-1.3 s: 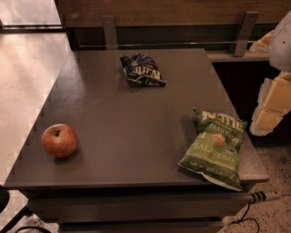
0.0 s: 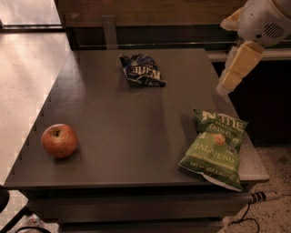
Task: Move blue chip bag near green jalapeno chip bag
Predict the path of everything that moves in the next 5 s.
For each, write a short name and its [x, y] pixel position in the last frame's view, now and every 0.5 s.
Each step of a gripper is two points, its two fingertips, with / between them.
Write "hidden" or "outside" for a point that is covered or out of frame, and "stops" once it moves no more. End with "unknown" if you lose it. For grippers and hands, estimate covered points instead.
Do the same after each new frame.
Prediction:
blue chip bag: [143, 71] [143, 71] [143, 71] [143, 71] [143, 71] [143, 71] [142, 71] [138, 73] [135, 72] [133, 71] [133, 70]
robot gripper: [222, 91]/[223, 25] [200, 91]/[206, 32] [180, 91]/[189, 39] [166, 90]/[175, 44] [154, 88]/[162, 46] [145, 89]/[154, 48] [138, 89]/[148, 52] [132, 86]/[141, 59] [131, 81]/[138, 64] [131, 80]/[137, 67] [131, 79]/[136, 67]

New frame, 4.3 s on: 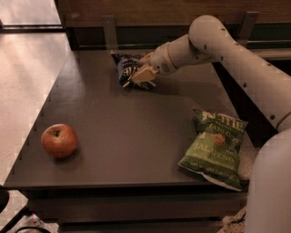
blue chip bag: [133, 71] [133, 70] [133, 70] [133, 70] [133, 70] [134, 68] [139, 61] [143, 55] [145, 54] [142, 61] [139, 71]
robot gripper: [131, 80]/[137, 66] [131, 79]/[137, 67] [131, 79]/[136, 67] [131, 79]/[136, 67] [131, 79]/[136, 67] [133, 76]/[138, 64] [139, 66]/[143, 54] [143, 60]/[148, 47] [147, 59]/[151, 44] [145, 66]/[147, 49] [143, 75]/[145, 57]

